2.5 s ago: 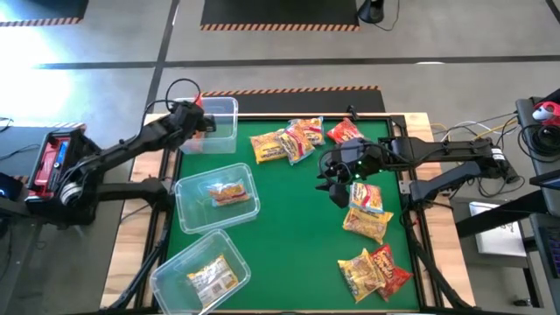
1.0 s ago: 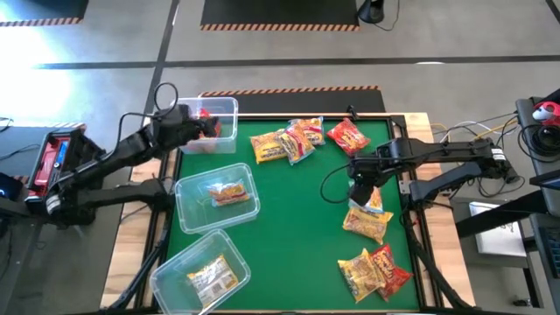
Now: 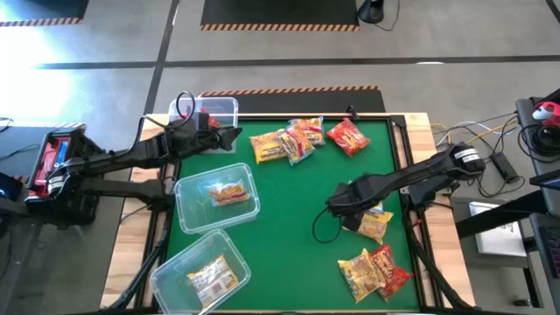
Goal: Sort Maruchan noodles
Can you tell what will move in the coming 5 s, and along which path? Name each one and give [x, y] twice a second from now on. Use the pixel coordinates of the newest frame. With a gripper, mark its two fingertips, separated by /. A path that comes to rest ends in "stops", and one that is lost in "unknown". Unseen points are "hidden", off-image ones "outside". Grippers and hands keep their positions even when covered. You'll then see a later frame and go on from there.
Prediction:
orange noodle packet with blue edges: [366, 197] [368, 195] [368, 193] [367, 191] [366, 194] [366, 195] [358, 190] [345, 190] [338, 194] [330, 195] [316, 194]
robot's left gripper: [235, 127]/[242, 128] [236, 128]/[243, 129] [238, 127]/[243, 128] [239, 128]/[244, 128] [246, 141]/[250, 144] [261, 152]/[265, 155] [270, 162]/[273, 165] [275, 167]/[279, 170] [281, 173]/[285, 175] [287, 173]/[290, 176] [286, 177]/[291, 183]
robot's right gripper: [355, 209]/[359, 200] [358, 202]/[361, 193] [361, 198]/[362, 195] [339, 202]/[339, 202] [358, 185]/[358, 185] [380, 193]/[380, 193] [365, 197]/[365, 197] [330, 198]/[330, 198] [347, 197]/[348, 197] [345, 196]/[345, 196] [324, 191]/[324, 191]

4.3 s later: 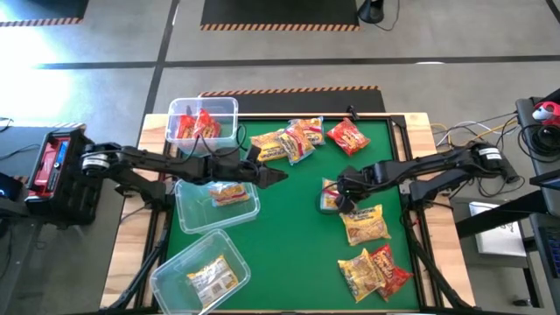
orange noodle packet with blue edges: [336, 195] [318, 195] [313, 191] [315, 191] [315, 191] [314, 191] [312, 192] [315, 192] [316, 191] [317, 190] [310, 184]
robot's left gripper: [285, 173]/[288, 176] [287, 176]/[292, 182] [290, 184]/[296, 189] [307, 200]/[314, 205] [295, 197]/[303, 198] [296, 187]/[304, 187] [297, 185]/[305, 186] [302, 187]/[311, 189] [306, 186]/[314, 188] [310, 186]/[312, 187] [312, 186]/[312, 186]
robot's right gripper: [350, 196]/[350, 196] [330, 195]/[330, 195] [326, 188]/[326, 188] [332, 191]/[332, 191] [336, 194]/[336, 194] [332, 193]/[332, 193] [330, 194]/[330, 194] [326, 197]/[326, 197] [326, 197]/[326, 197] [325, 196]/[325, 196] [329, 195]/[329, 195]

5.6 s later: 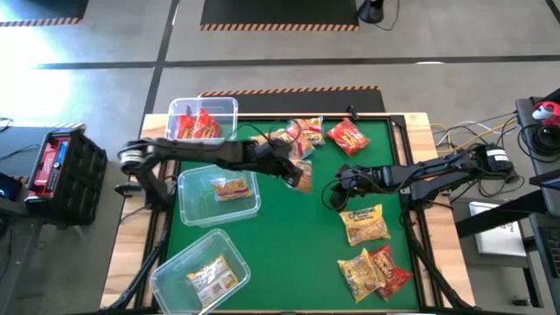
orange noodle packet with blue edges: [299, 175] [263, 164] [222, 176] [229, 186] [234, 194] [234, 199] stops
yellow noodle packet: [365, 225] [365, 225] [365, 225] [365, 225] [365, 225] [365, 225] [365, 225] [365, 225] [364, 222] [358, 207] [353, 192]
robot's left gripper: [297, 170]/[297, 170] [259, 158]/[260, 158] [219, 173]/[219, 173] [222, 189]/[222, 189] [232, 190]/[232, 191] [230, 172]/[231, 178] [255, 160]/[258, 166] [264, 161]/[267, 167] [270, 160]/[273, 166] [280, 167]/[282, 173] [289, 174]/[291, 179]
robot's right gripper: [331, 189]/[331, 189] [332, 190]/[332, 190] [332, 190]/[332, 190] [332, 190]/[332, 190] [332, 190]/[332, 190] [331, 191]/[331, 191] [352, 207]/[352, 207] [366, 228]/[366, 228] [374, 227]/[374, 227] [369, 215]/[369, 215] [358, 183]/[358, 183]

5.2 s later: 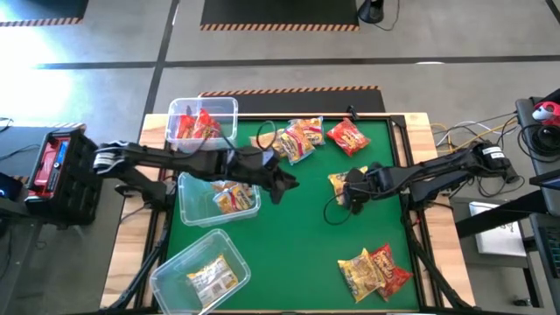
yellow noodle packet: [351, 186] [350, 186] [351, 186] [350, 185] [347, 186] [343, 189] [339, 192] [335, 194] stops
robot's left gripper: [296, 179]/[299, 184] [306, 184]/[309, 188] [307, 184]/[310, 188] [309, 188]/[312, 192] [311, 183]/[314, 186] [311, 173]/[315, 176] [324, 176]/[327, 177] [316, 183]/[320, 183] [312, 185]/[316, 186] [312, 192]/[316, 193] [317, 196]/[321, 196]
robot's right gripper: [356, 188]/[356, 188] [348, 192]/[348, 192] [352, 190]/[352, 190] [358, 189]/[358, 189] [350, 194]/[350, 194] [354, 196]/[354, 196] [356, 199]/[356, 199] [340, 198]/[340, 198] [344, 193]/[344, 193] stops

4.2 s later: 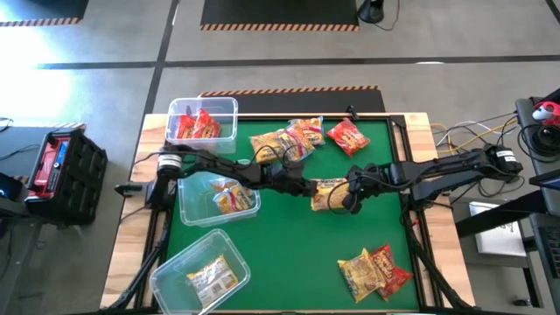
robot's left gripper: [313, 190]/[318, 191] [312, 193]/[316, 194] [319, 198]/[323, 198] [314, 193]/[318, 193] [305, 192]/[310, 192] [305, 197]/[309, 197] [305, 200]/[308, 200] stops
robot's right gripper: [348, 192]/[348, 192] [347, 192]/[347, 192] [349, 193]/[349, 193] [346, 193]/[346, 193] [340, 191]/[340, 191] [346, 185]/[346, 185] [341, 196]/[343, 194] [340, 184]/[345, 181] [335, 184]/[341, 182] [331, 190]/[335, 189] [327, 194]/[330, 194]

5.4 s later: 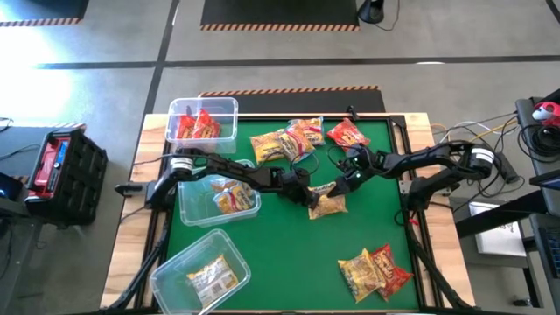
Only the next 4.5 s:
yellow noodle packet: [326, 200] [327, 199] [326, 201] [317, 190] [315, 177] [314, 167] stops
robot's left gripper: [309, 201]/[312, 202] [313, 191]/[316, 192] [316, 183]/[318, 186] [292, 177]/[294, 181] [293, 167]/[295, 173] [293, 155]/[299, 171] [303, 149]/[310, 166] [308, 151]/[315, 168] [309, 154]/[315, 168] [311, 160]/[313, 167]
robot's right gripper: [328, 197]/[330, 196] [328, 196]/[330, 196] [331, 201]/[331, 200] [319, 188]/[317, 186] [320, 174]/[319, 169] [321, 160]/[319, 154] [319, 160]/[316, 154] [319, 167]/[315, 160] stops

